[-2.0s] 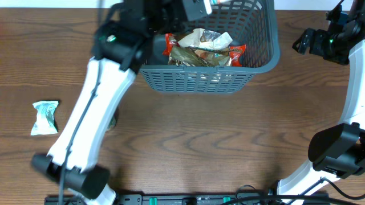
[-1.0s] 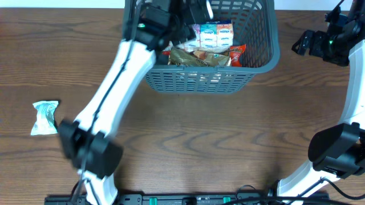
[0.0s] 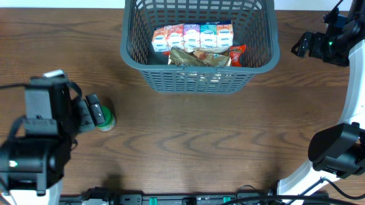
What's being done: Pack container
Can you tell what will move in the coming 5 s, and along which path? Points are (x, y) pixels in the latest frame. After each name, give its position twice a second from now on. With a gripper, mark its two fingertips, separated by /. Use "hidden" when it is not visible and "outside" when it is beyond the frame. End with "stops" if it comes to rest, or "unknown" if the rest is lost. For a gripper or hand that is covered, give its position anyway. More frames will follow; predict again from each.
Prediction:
jar with green lid: (103, 118) (103, 118) (103, 118) (103, 118) (103, 118) (103, 118) (104, 117) (98, 104) hidden hidden hidden
robot's left gripper: (58, 108)/(95, 101) (93, 113)/(122, 108) (88, 113)/(115, 106) (92, 112)/(118, 106) (97, 114)/(122, 108) (102, 115)/(120, 111) (103, 118)/(119, 115) (86, 82)/(104, 77) (113, 10)/(134, 20) outside/(167, 14) (159, 13)/(174, 35)

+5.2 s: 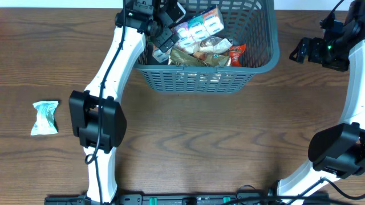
light teal packet: (45, 118) (45, 118) (45, 118) (45, 118) (45, 118) (45, 118) (47, 118) (52, 114) (72, 86) (125, 2) hidden
robot's left gripper: (157, 15)/(173, 38) outside/(120, 20) outside/(35, 68) (25, 104)/(56, 100) (35, 109)/(63, 110) (39, 109)/(66, 111) (45, 109)/(64, 110) (54, 110)/(59, 109) (62, 76)/(65, 76) outside (174, 23)/(175, 26)

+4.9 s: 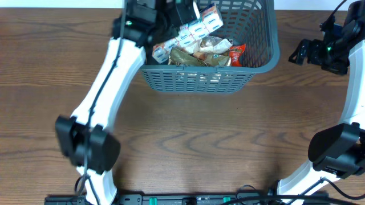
robot's left gripper: (173, 16)/(174, 19) (171, 17)/(178, 43) (135, 0)/(159, 26) (73, 45)/(109, 56) (82, 83)/(114, 92) (79, 105)/(113, 113) (77, 113)/(112, 122) stops
robot's right gripper: (293, 60)/(322, 68) (293, 60)/(322, 68) (299, 38)/(329, 45) (295, 28)/(329, 32) (284, 56)/(321, 58) (259, 91)/(293, 91) (255, 116)/(287, 117) (255, 115)/(287, 117) (261, 122)/(293, 124) (258, 118)/(289, 118) (252, 117)/(283, 116)

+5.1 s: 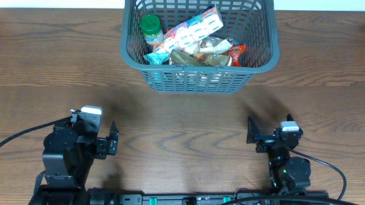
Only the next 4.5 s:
robot's left gripper: (78, 113)/(113, 122) (78, 113)/(113, 122) (78, 113)/(113, 122) (78, 113)/(113, 122) (83, 125)/(117, 134) (87, 108)/(121, 115) (91, 111)/(123, 116) (94, 113)/(125, 117) stops

